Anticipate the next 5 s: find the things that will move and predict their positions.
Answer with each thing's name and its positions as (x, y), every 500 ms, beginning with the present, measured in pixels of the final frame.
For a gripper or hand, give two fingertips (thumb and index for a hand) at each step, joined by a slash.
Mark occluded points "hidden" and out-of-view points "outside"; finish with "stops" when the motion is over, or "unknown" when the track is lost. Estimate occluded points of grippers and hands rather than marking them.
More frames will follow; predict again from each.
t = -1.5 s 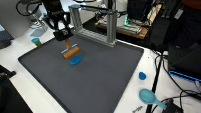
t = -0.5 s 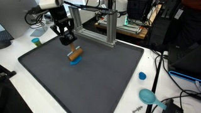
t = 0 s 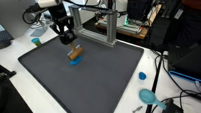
human hand: outside outside outside (180, 1)/(176, 3) (180, 2)/(175, 4) (181, 3)/(176, 5) (183, 5)/(178, 7) (184, 6)/(180, 7) outside outside outside
gripper: (66, 39)/(72, 36) (65, 41)/(70, 37) (65, 44)/(70, 40) stops

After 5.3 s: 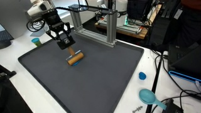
wooden roller with black grip block: (71, 51) (71, 52) (72, 52) (73, 53) (70, 45) (71, 50) (71, 51) (72, 48) (72, 45) (74, 35) (78, 28)
gripper: (64, 45)/(70, 41) (65, 45)/(71, 42) (66, 46)/(72, 43) (67, 47)/(73, 43) (62, 36)/(70, 33) (61, 41)/(68, 39) (64, 45)/(71, 43) (63, 40)/(69, 38) (64, 39)/(70, 38) (68, 25)/(76, 23) (70, 13)/(78, 13)

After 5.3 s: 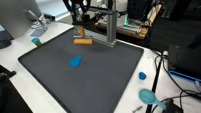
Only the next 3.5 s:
wooden roller with black grip block: (82, 30) (94, 32) (94, 27) (96, 15) (97, 16) (100, 17) stops
gripper: (77, 20)/(84, 20) (91, 22)/(96, 23) (90, 16)/(96, 17) (92, 4)/(97, 4) (93, 6)/(99, 7) (96, 6)/(101, 7) (96, 4)/(103, 5) outside

